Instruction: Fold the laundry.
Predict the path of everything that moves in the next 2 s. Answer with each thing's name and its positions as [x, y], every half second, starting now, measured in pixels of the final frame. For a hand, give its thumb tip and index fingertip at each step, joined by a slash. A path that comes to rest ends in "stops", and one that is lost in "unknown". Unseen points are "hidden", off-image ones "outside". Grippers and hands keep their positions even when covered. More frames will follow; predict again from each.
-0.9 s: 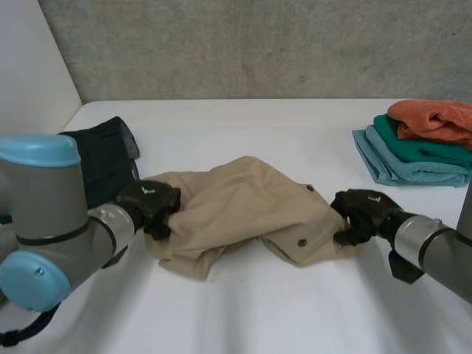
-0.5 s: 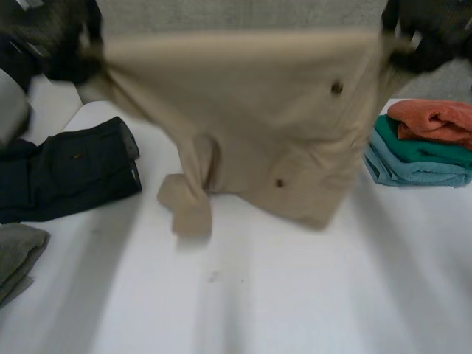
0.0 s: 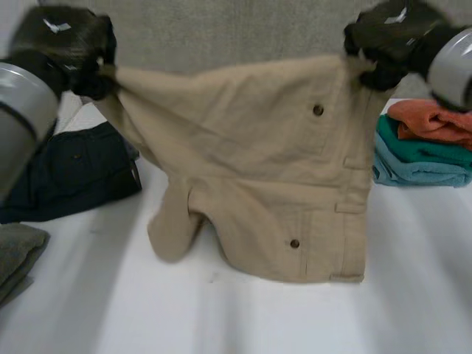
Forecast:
khaki shorts: [260, 159] [247, 31] [234, 159] [223, 220] [223, 220]
left black robot hand: [113, 86]/[109, 64] outside [123, 287]/[139, 233] [123, 291]/[145, 222] [159, 248]/[176, 213]
right black robot hand: [363, 78]/[352, 53] outside [350, 266]/[313, 232] [354, 281]/[318, 234] [356, 274]/[324, 227]

